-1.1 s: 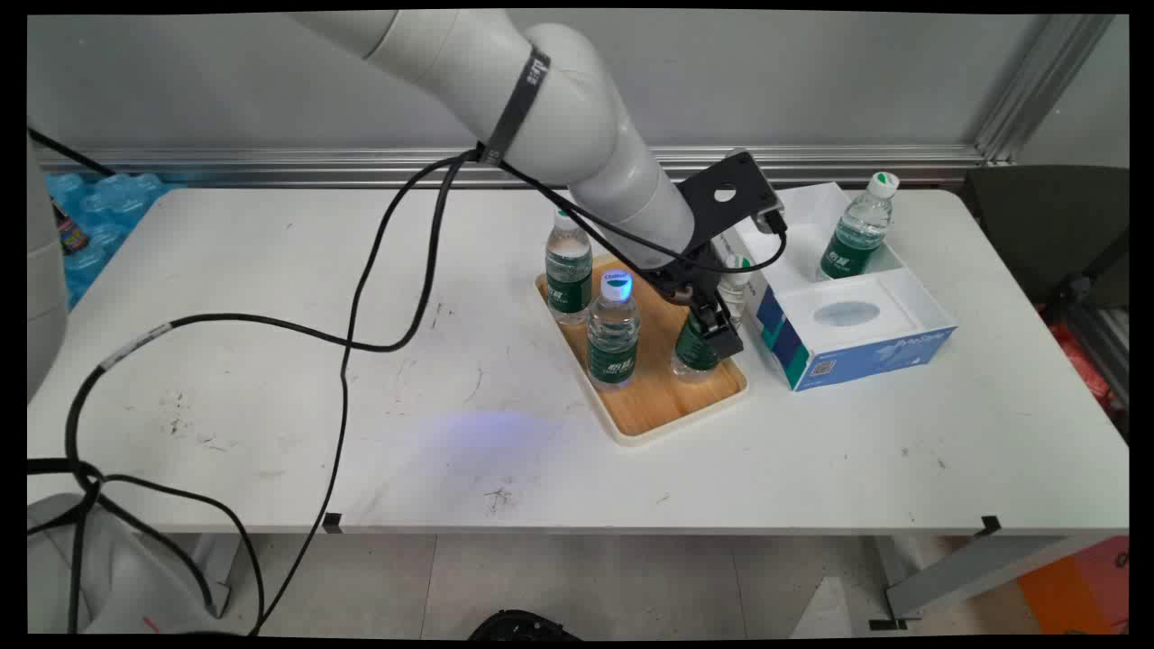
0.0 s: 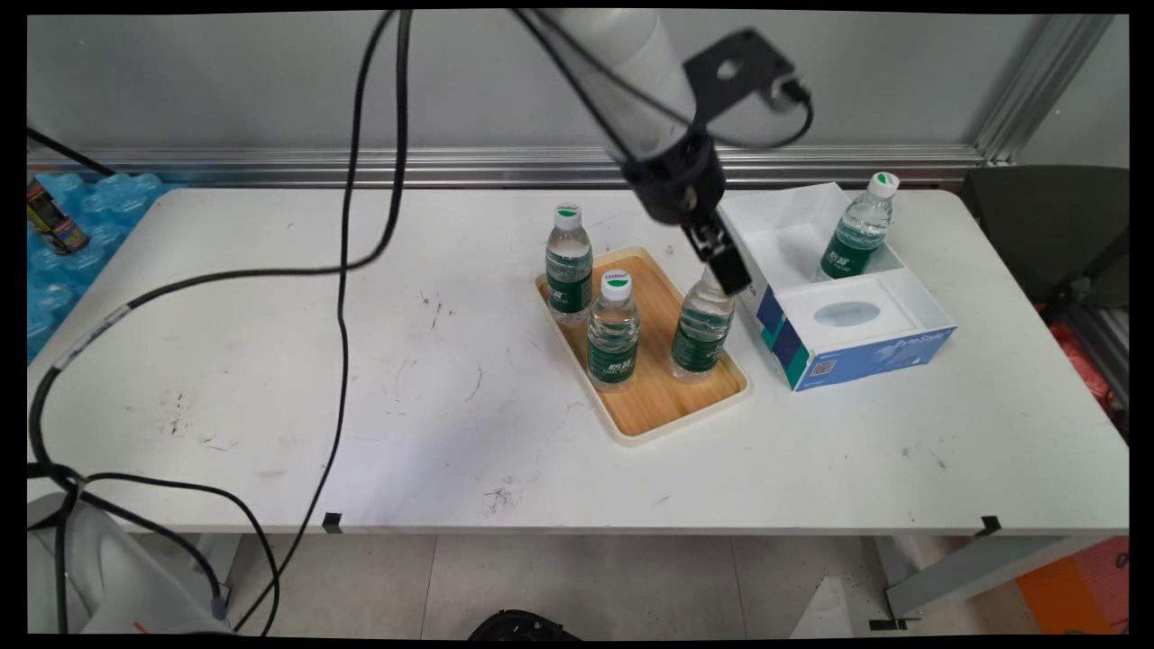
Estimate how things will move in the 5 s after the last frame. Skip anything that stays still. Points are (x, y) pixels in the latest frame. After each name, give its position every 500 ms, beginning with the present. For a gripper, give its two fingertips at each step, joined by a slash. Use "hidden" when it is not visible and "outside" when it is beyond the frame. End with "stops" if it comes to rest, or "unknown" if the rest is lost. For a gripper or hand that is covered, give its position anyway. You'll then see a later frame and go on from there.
water bottle with green label: (856, 233) (856, 233) (856, 233) (856, 233) (856, 233) (856, 233) (856, 233) (858, 233) (861, 210) (828, 175) (789, 138)
black robot gripper: (738, 287)/(709, 245) (785, 227)/(763, 189) (851, 193)/(826, 159) (867, 210)/(839, 175) (881, 229)/(851, 192) (895, 244)/(865, 206) (900, 247)/(869, 209) (893, 237)/(876, 214) (900, 212)/(883, 191) (866, 176)/(850, 155) (826, 138)/(811, 118)

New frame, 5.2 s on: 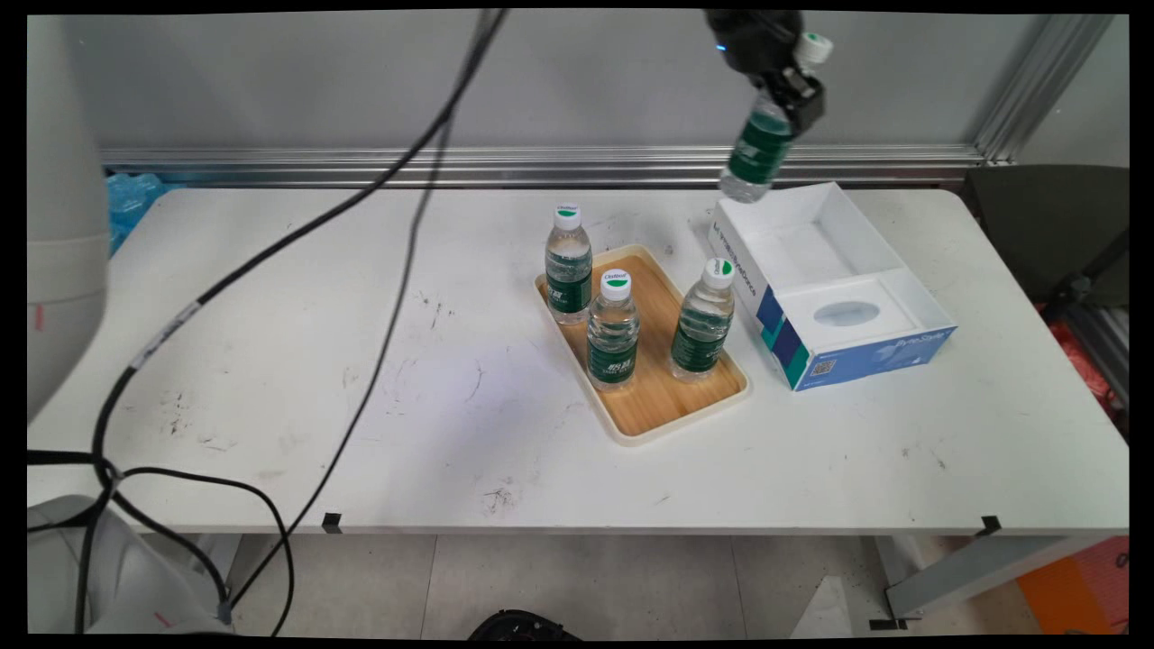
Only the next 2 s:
water bottle with green label: (774, 123) (684, 167) (660, 215) (657, 224) (654, 234)
black robot gripper: (810, 123)/(795, 103) (710, 171)/(699, 149) (680, 224)/(669, 200) (676, 233)/(665, 210) (672, 243)/(661, 220)

